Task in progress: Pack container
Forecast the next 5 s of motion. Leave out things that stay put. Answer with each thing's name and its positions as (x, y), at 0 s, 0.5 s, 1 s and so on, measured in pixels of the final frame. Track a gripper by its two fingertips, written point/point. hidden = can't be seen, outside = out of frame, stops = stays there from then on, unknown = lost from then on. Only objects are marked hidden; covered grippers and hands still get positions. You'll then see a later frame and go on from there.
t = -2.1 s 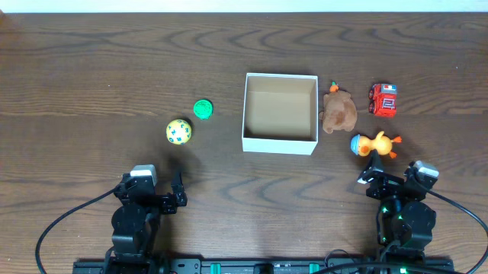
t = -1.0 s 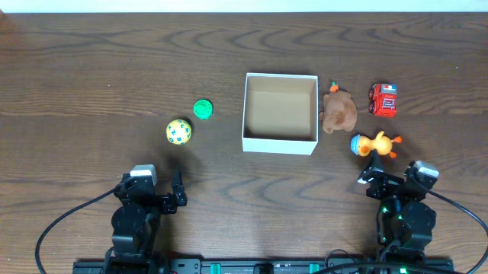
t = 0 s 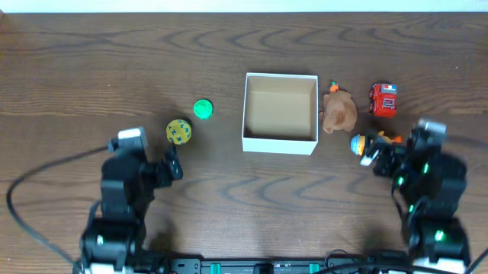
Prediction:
brown plush capybara: (339, 110) (339, 110) (339, 110) (324, 103) (300, 93) (271, 94) (259, 100) stops
robot's left gripper: (133, 150)/(173, 145) (120, 122)/(160, 113) (120, 136)/(158, 125) (121, 140)/(159, 130) (121, 141)/(159, 130) (122, 145)/(160, 135) (122, 149)/(160, 139) (122, 150)/(160, 139) (122, 147)/(160, 136) (122, 150)/(160, 139) (122, 151)/(160, 141)
robot's right gripper: (370, 129)/(407, 139) (349, 83)/(389, 87) (329, 102)/(362, 105) (333, 110)/(343, 110) (310, 74)/(319, 73) (259, 97)/(268, 98) (243, 89)/(267, 91) (299, 77)/(330, 82) (383, 80)/(412, 96) (373, 94)/(401, 106) (376, 98)/(395, 106)

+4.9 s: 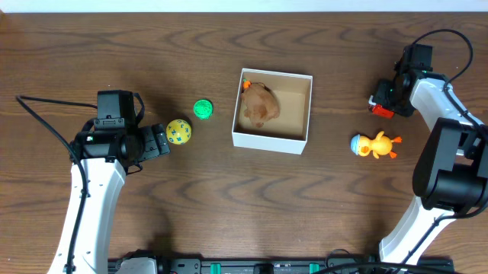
red toy fire truck: (385, 101) (346, 80) (299, 72) (289, 99) (290, 104) (290, 104) (290, 104) (290, 104) (290, 104) (290, 104) hidden
yellow toy duck with blue cap: (375, 145) (375, 145) (375, 145) (375, 145) (375, 145) (375, 145) (375, 146) (373, 141) (350, 113) (310, 103) (287, 119)
robot's right gripper: (376, 98)/(395, 106) (368, 82)/(388, 89) (289, 74)/(311, 74) (279, 97)/(305, 98) (284, 84)/(316, 86) (369, 94)/(402, 108) (354, 133)/(379, 144) (365, 139)/(365, 139) (345, 92)/(345, 92) (288, 88)/(288, 88) (269, 108)/(283, 111)

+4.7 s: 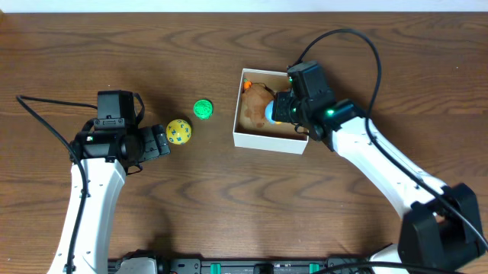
yellow toy duck with blue cap: (290, 113) (285, 124) stops
yellow ball with blue spots: (178, 132) (178, 132) (178, 132) (178, 132) (178, 132) (192, 110) (212, 87) hidden hidden (249, 129) (249, 129)
robot's left gripper: (122, 152)/(160, 141) (122, 150)/(160, 140) (136, 141)/(172, 132) (151, 131)/(185, 127) (164, 130)/(194, 133) (169, 126)/(187, 128) (208, 80)/(227, 86) (260, 101)/(278, 111) (239, 94)/(273, 111) (173, 95)/(210, 99) (182, 105)/(215, 109)
robot's right gripper: (280, 103)/(280, 103) (269, 101)/(288, 104) (368, 86)/(399, 109) (387, 90)/(416, 116) stops

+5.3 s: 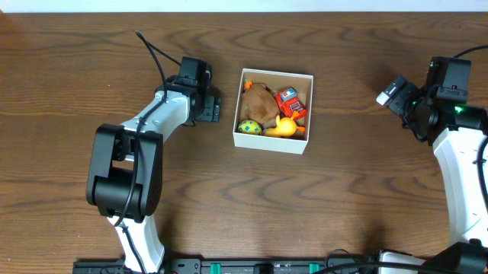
round green plastic toy: hidden hidden hidden hidden (242, 88) hidden (267, 123) stops
robot's left gripper: (187, 108)/(214, 112) (191, 104)/(211, 107) (192, 107)/(209, 109) (189, 99)/(207, 101) (248, 85)/(266, 95) (265, 102)/(294, 123) (247, 81)/(283, 105) (178, 76)/(224, 92) (126, 87)/(175, 94) (108, 136)/(155, 136) (128, 166)/(169, 165)

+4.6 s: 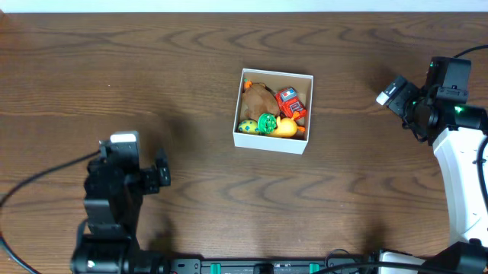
robot's left gripper: (115, 145)/(160, 144) (130, 169)/(170, 169) stops
robot's right gripper: (386, 91)/(416, 117) (386, 91)/(416, 117) (386, 91)/(416, 117) (386, 91)/(416, 117) (386, 91)/(416, 117) (391, 83)/(428, 104) (379, 128)/(422, 137) (377, 150)/(418, 159) (374, 156)/(414, 165) stops

